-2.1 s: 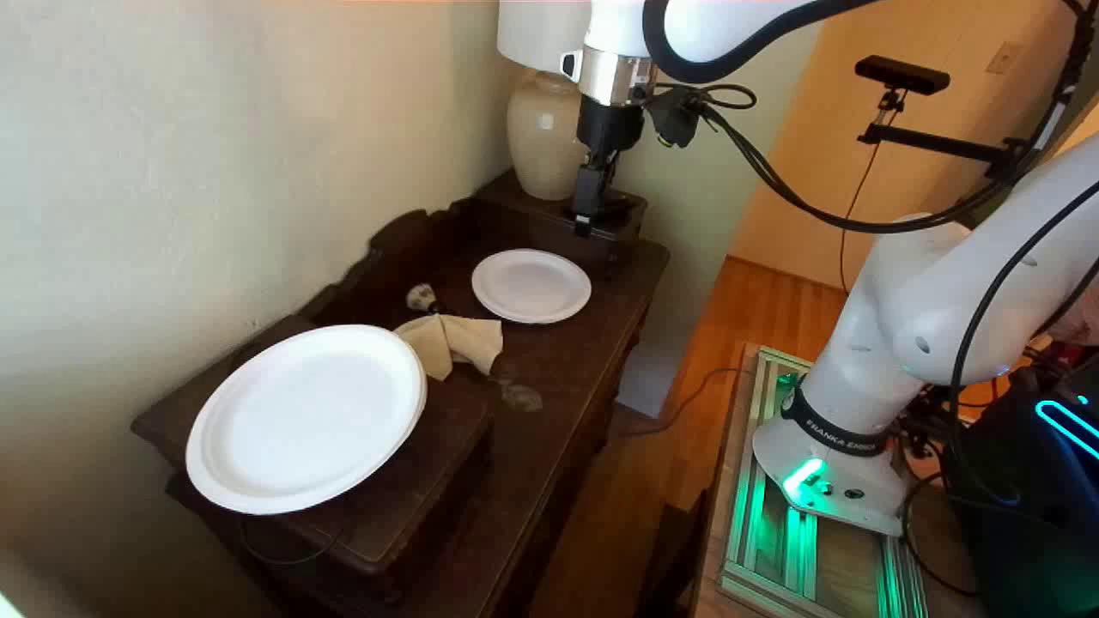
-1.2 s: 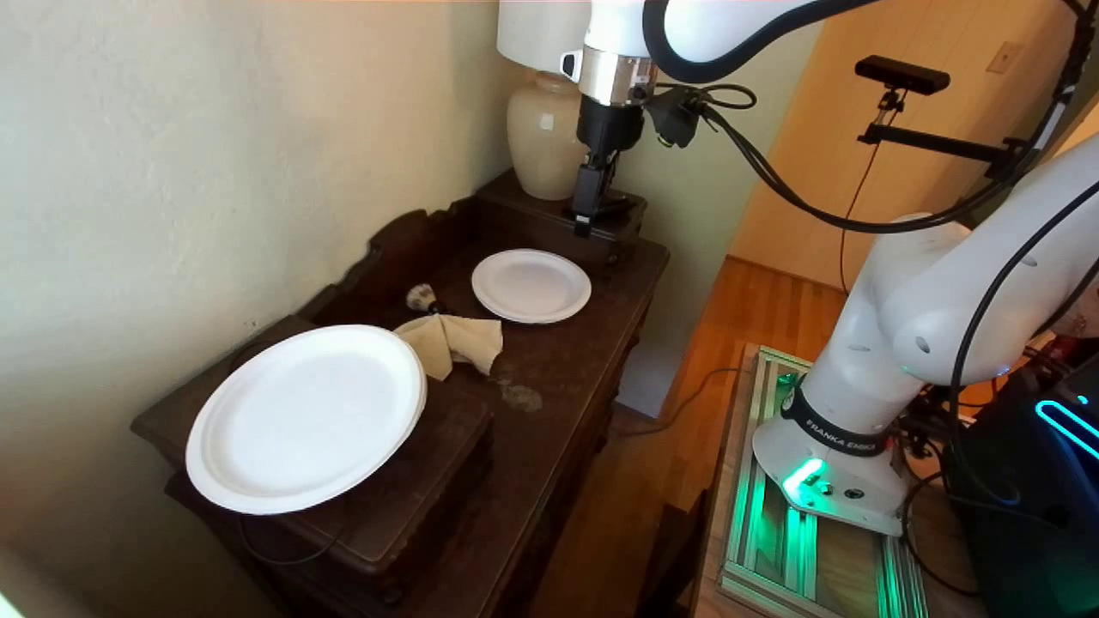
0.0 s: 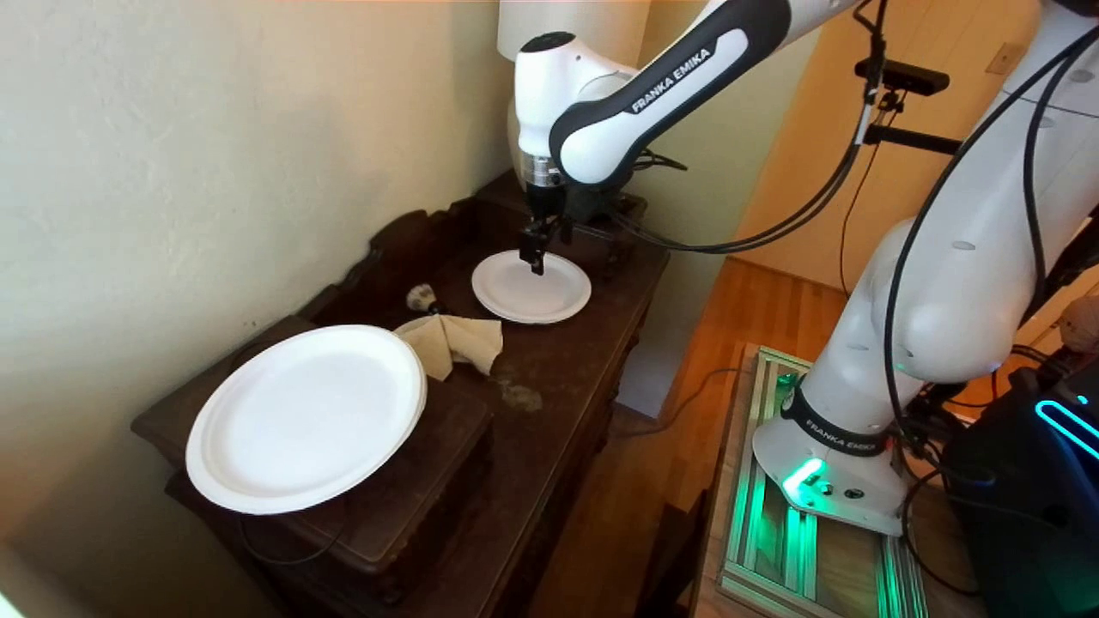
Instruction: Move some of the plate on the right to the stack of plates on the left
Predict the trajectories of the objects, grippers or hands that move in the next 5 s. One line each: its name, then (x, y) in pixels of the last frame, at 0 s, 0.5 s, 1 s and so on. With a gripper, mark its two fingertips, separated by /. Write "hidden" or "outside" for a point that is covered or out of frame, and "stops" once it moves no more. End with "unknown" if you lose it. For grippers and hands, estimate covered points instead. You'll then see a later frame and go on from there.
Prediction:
gripper: (565, 242)/(539, 270) (547, 255)/(522, 284) (544, 259)/(516, 285) (529, 275)/(500, 300) (512, 277)/(485, 301) (503, 280)/(481, 299) (499, 279)/(481, 295) (501, 260)/(479, 277) (491, 262)/(478, 271) (486, 274)/(483, 277) (504, 269)/(488, 285)

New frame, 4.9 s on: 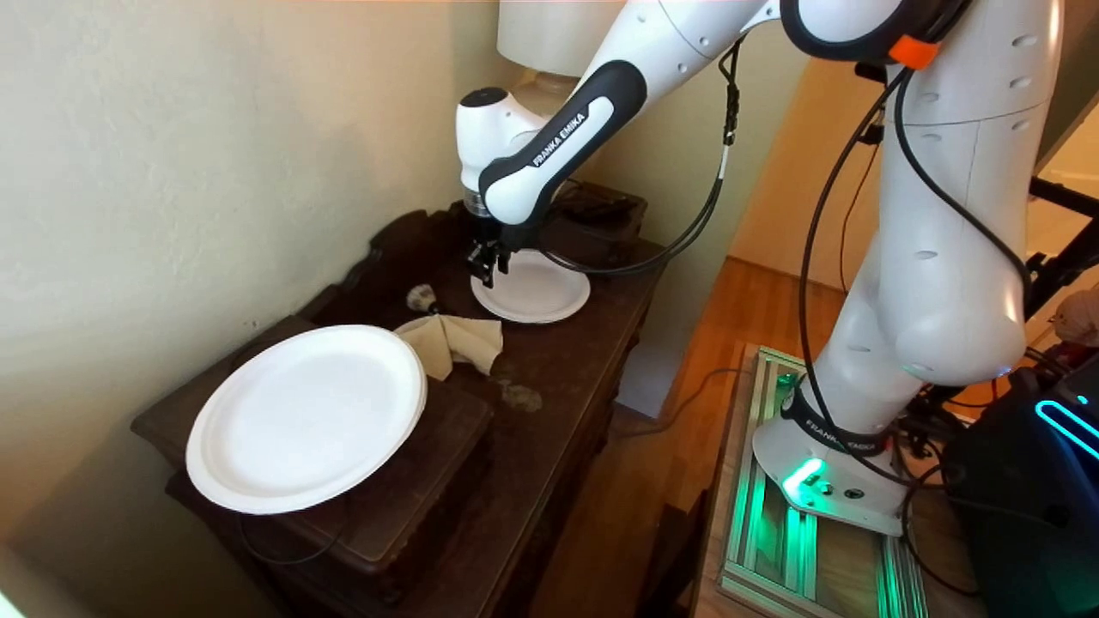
white paper plate: (531, 285) (531, 285) (531, 285) (531, 285) (534, 282) (535, 275) (545, 267) (555, 258) (558, 250) (560, 243) (563, 227)
gripper: (503, 270)/(489, 283) (501, 275)/(481, 296) (501, 281)/(481, 302) (501, 280)/(480, 300) (500, 278)/(482, 295) (501, 257)/(482, 273) (511, 249)/(494, 264) (526, 245)/(509, 261) (524, 244)/(510, 258) (523, 228)/(519, 231) (533, 212)/(530, 216)

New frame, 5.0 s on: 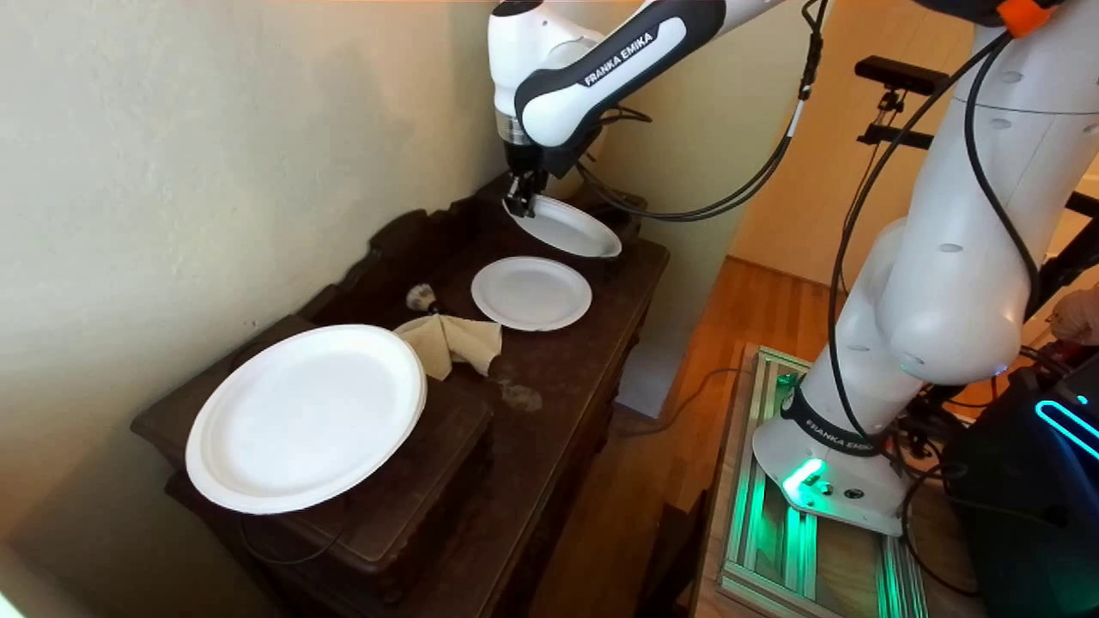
white paper plate: (563, 227) (565, 223) (560, 227) (498, 195) (426, 182) (415, 184) (349, 194) (251, 211) (185, 239) (188, 273) (218, 301)
gripper: (533, 212)/(530, 216) (539, 211)/(536, 216) (538, 221)/(535, 226) (475, 192)/(473, 198) (408, 176)/(407, 184) (403, 178)/(402, 185) (356, 185)/(358, 194) (216, 215)/(221, 226) (193, 223)/(199, 235) (192, 298)/(202, 311) (273, 326)/(283, 337)

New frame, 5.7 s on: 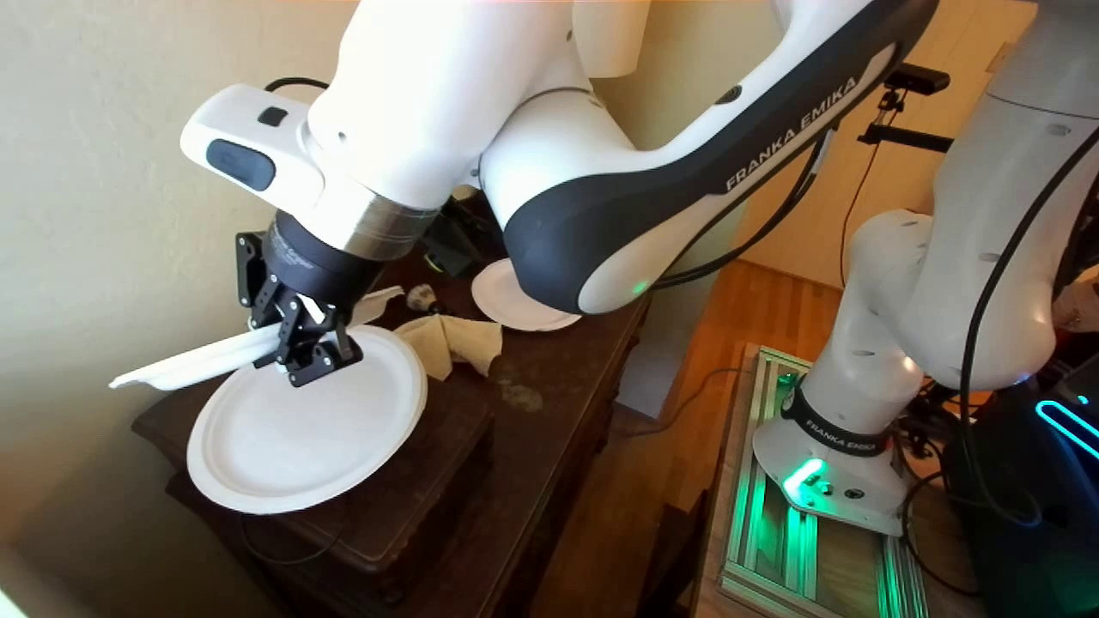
white paper plate: (259, 340) (274, 360) (289, 380) (294, 380) (292, 367) (298, 396) (300, 401) (307, 414) (314, 429) (323, 438) (316, 430)
gripper: (254, 351)/(263, 363) (260, 386)/(269, 397) (287, 400)/(297, 410) (301, 380)/(312, 389) (296, 377)/(307, 386) (284, 392)/(319, 418) (275, 397)/(324, 433) (268, 413)/(339, 468) (286, 438)/(355, 494) (318, 447)/(379, 505) (347, 418)/(398, 476)

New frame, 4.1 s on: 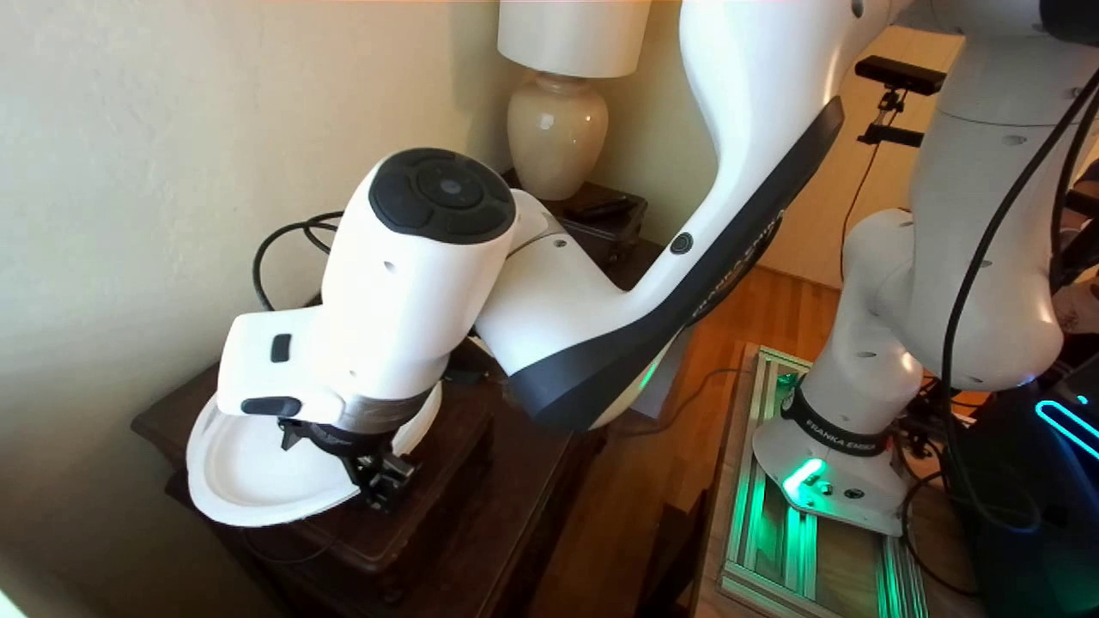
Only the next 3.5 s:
white paper plate: (316, 433) (324, 439) (313, 427) (311, 425) (309, 422) (296, 424) stops
gripper: (292, 442)/(359, 499) (327, 443)/(385, 501) (352, 408)/(401, 466) (363, 392)/(410, 449) (375, 378)/(421, 433) (365, 372)/(403, 433) (351, 418)/(386, 489) (402, 382)/(441, 460)

